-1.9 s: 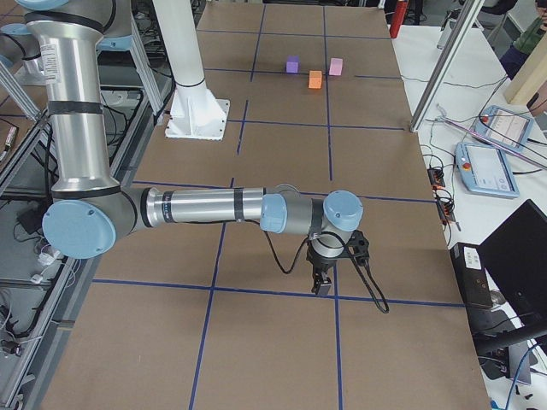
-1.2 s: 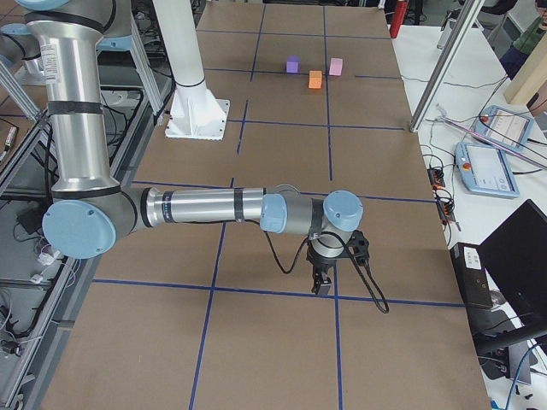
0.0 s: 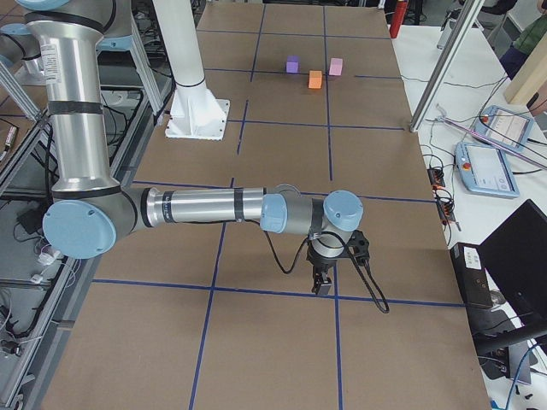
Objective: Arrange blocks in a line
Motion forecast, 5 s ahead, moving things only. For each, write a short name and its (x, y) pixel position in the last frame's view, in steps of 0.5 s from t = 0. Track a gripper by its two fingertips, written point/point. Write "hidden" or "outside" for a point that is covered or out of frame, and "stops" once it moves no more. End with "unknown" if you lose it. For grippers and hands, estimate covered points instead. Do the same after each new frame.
robot's left gripper: (313, 5)/(310, 12) (320, 25)/(318, 31) (315, 48)/(313, 55) (311, 63)/(310, 71) (310, 69)/(310, 77) (309, 73)/(309, 81) (307, 75)/(307, 84) (308, 77)/(308, 85) (309, 78)/(309, 86) stops

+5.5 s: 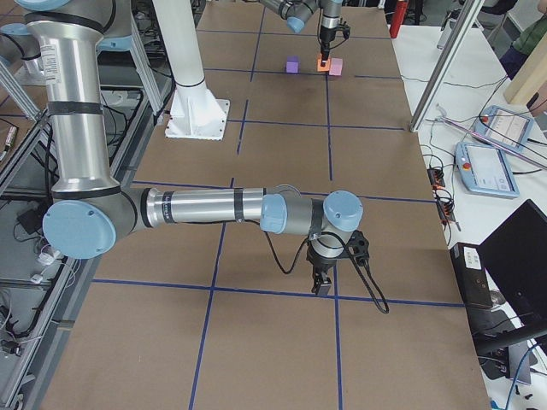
orange block: (324, 62) (322, 56) (320, 51) (318, 53) (315, 59) (314, 61) stops
robot's left gripper: (318, 64)/(318, 69) (319, 51)/(320, 56) (315, 53)/(315, 58) (311, 57)/(311, 62) (309, 60)/(309, 65) (308, 63)/(308, 68) (308, 64)/(308, 69) (308, 65)/(308, 70) (308, 63)/(308, 71) (309, 62)/(308, 70) (311, 56)/(310, 65)

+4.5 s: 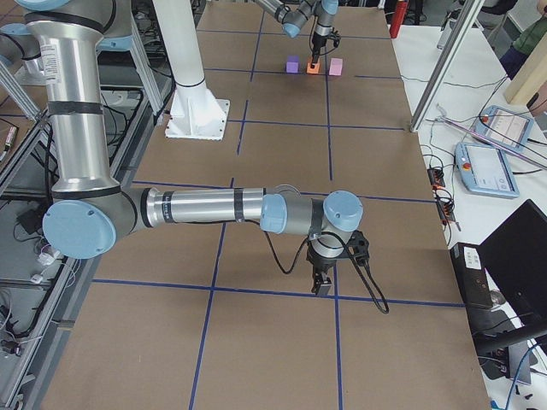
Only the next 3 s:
robot's left gripper: (309, 62)/(308, 71) (310, 57)/(310, 65) (317, 41)/(318, 49) (325, 14)/(324, 22) (317, 1)/(313, 9) (307, 0)/(304, 7) outside

